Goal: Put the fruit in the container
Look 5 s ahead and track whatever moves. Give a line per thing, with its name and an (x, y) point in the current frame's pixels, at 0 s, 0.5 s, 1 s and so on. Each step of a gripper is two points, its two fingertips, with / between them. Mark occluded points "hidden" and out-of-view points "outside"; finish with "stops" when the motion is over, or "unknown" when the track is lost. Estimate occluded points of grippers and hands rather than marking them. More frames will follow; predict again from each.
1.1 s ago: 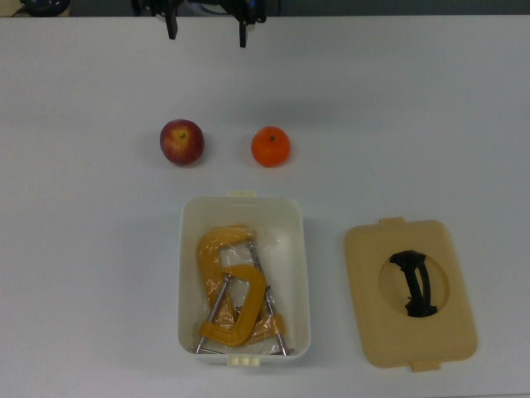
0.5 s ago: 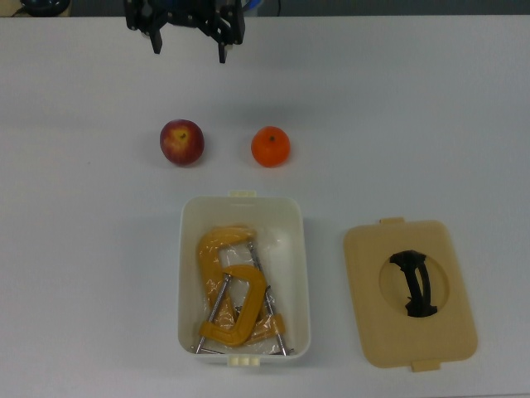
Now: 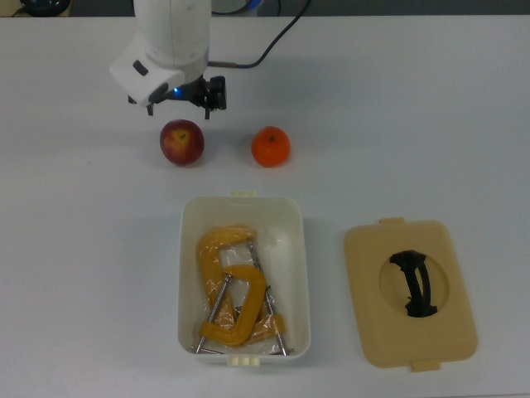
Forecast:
red apple: (182, 142) (182, 142) (179, 142) (181, 156) (206, 220) (231, 245) stops
orange mandarin: (271, 147) (271, 147) (271, 147) (271, 147) (271, 147) (271, 147) (271, 147) (271, 147) (270, 153) (235, 179) (269, 277)
gripper: (154, 112)/(205, 115) (158, 134)/(205, 136) (155, 132)/(197, 134) (156, 143)/(207, 146) (168, 197)/(229, 202) (213, 158)/(268, 156) (248, 142)/(293, 127) (249, 148)/(288, 133) (249, 149)/(288, 142) (212, 167)/(261, 169) (206, 198)/(267, 203)

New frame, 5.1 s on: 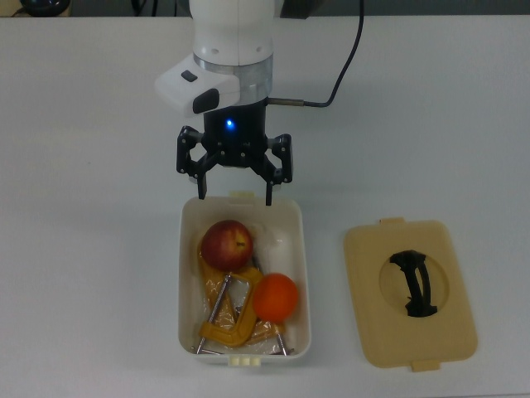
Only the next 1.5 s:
orange mandarin: (276, 298) (266, 338) stops
gripper: (206, 196)/(267, 202) (192, 116)/(251, 123) (144, 13)/(207, 24) outside/(201, 2)

